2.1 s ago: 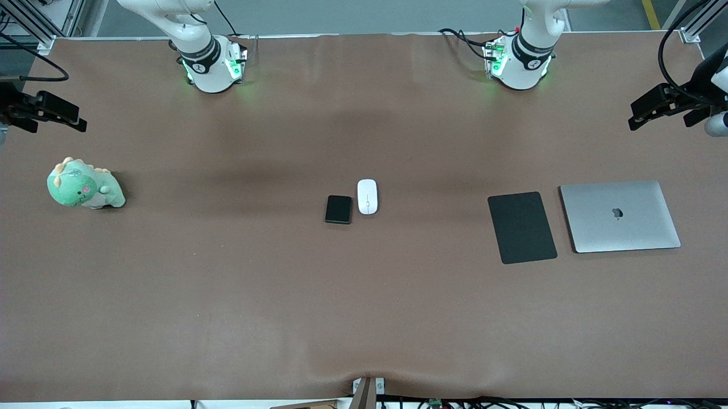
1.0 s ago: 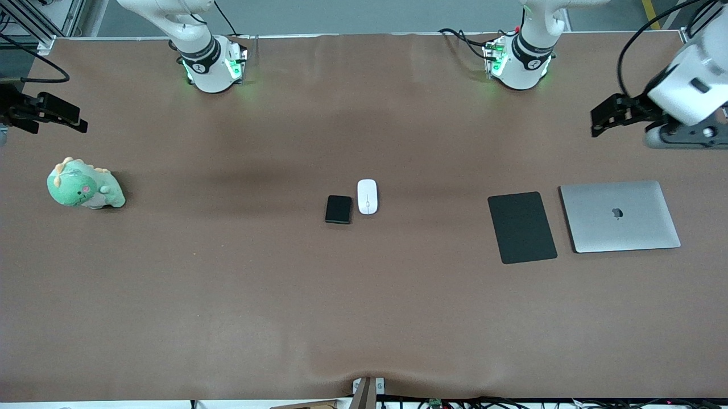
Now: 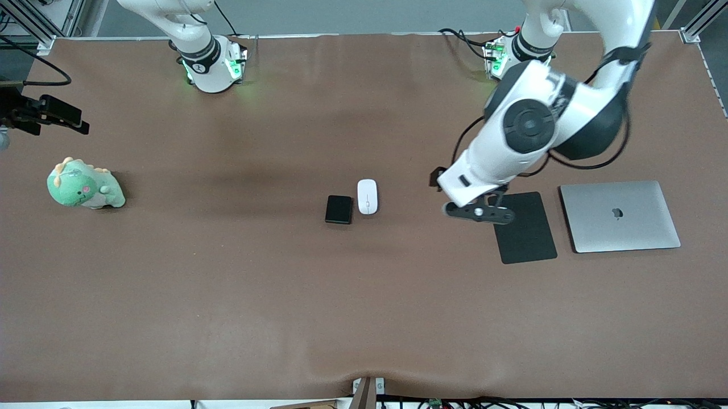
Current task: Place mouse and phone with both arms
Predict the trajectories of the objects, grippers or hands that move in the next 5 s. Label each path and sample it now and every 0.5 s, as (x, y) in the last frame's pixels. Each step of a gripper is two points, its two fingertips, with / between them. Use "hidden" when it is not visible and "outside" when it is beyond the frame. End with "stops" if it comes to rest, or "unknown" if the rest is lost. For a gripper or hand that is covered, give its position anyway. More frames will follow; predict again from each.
robot's left gripper: (440, 188)/(478, 193) (393, 192)/(428, 191) (371, 188)/(404, 187) (361, 189)/(391, 190) (352, 189)/(381, 190) (355, 190)/(382, 191) (357, 191)/(382, 191) (358, 194)/(381, 194) (362, 200)/(380, 200) (391, 212)/(412, 209) (434, 227)/(456, 221)
robot's right gripper: (42, 131)/(87, 130) (43, 132)/(88, 130) (49, 135)/(92, 134) (50, 137)/(93, 135) (52, 138)/(94, 137) (55, 141)/(97, 140) (65, 149)/(105, 148) (85, 161)/(125, 159) (112, 168)/(151, 162) (156, 177)/(194, 172) (209, 183)/(246, 183)

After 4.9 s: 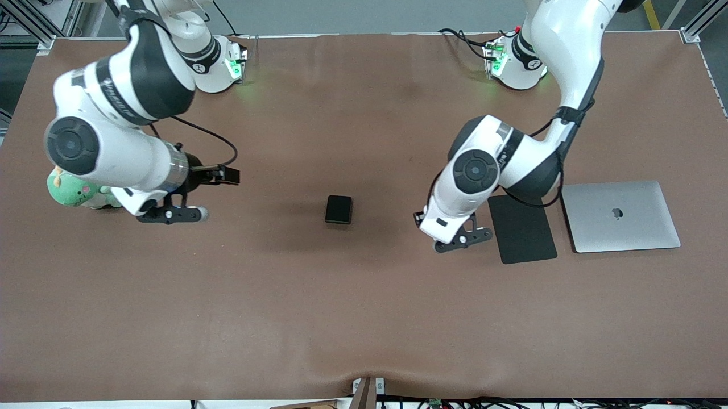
white computer mouse: hidden (488, 239) (527, 242) (550, 244) (570, 246) (575, 250) (577, 251) (575, 251) (562, 248) (542, 240) (528, 233)
small black phone: (339, 209) (339, 209) (339, 209) (339, 209) (339, 209) (339, 209) (339, 209) (339, 209) (339, 209) (330, 211) (299, 217)
robot's left gripper: (427, 224)/(449, 218) (483, 245)/(505, 238) (520, 248)/(541, 241) (544, 248)/(566, 241) (564, 250)/(585, 243) (569, 253)/(590, 246) (572, 254)/(592, 247) (570, 255)/(590, 248) (555, 251)/(575, 245) (533, 241)/(553, 238) (517, 232)/(536, 231)
robot's right gripper: (200, 181)/(238, 180) (249, 189)/(284, 192) (277, 200)/(309, 204) (294, 210)/(324, 213) (314, 215)/(343, 218) (319, 213)/(348, 216) (322, 212)/(350, 215) (324, 213)/(352, 216) (326, 214)/(349, 216) (318, 214)/(341, 218) (282, 221)/(306, 228)

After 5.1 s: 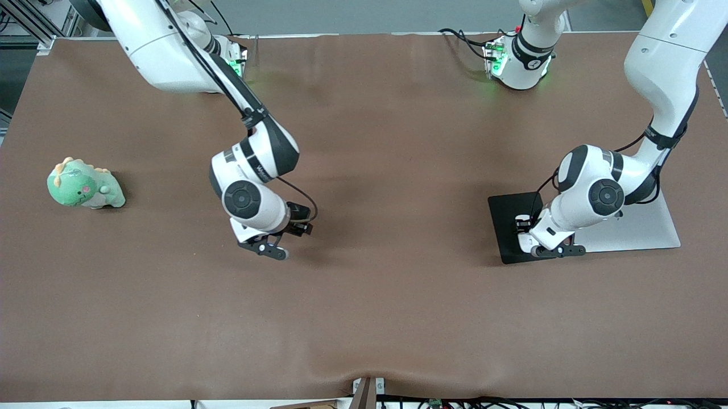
small black phone: (296, 218) (267, 221) (225, 214) (180, 207) (160, 203) (163, 200) stops
robot's left gripper: (516, 231)/(535, 231) (514, 228)/(532, 228) (516, 236)/(546, 235) (558, 245)/(594, 242) (581, 233)/(625, 230) (596, 195)/(645, 190) (600, 151)/(653, 146) (611, 139)/(665, 134) (613, 138)/(665, 133) (623, 137)/(674, 132) (619, 129)/(669, 124)
robot's right gripper: (279, 222)/(303, 229) (253, 226)/(277, 232) (212, 219)/(237, 221) (165, 215)/(189, 213) (148, 210)/(172, 207) (149, 206)/(173, 203) (147, 206)/(176, 203) (133, 211)/(163, 206) (114, 215)/(149, 206) (84, 213)/(124, 203) (49, 177)/(94, 166)

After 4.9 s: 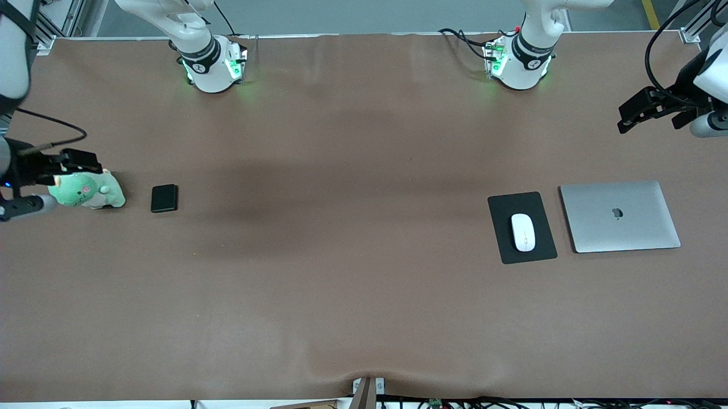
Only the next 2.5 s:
robot's right gripper: (56, 181)/(100, 170) (32, 159)/(79, 147) (31, 138)/(79, 135) (41, 122)/(86, 123) stops

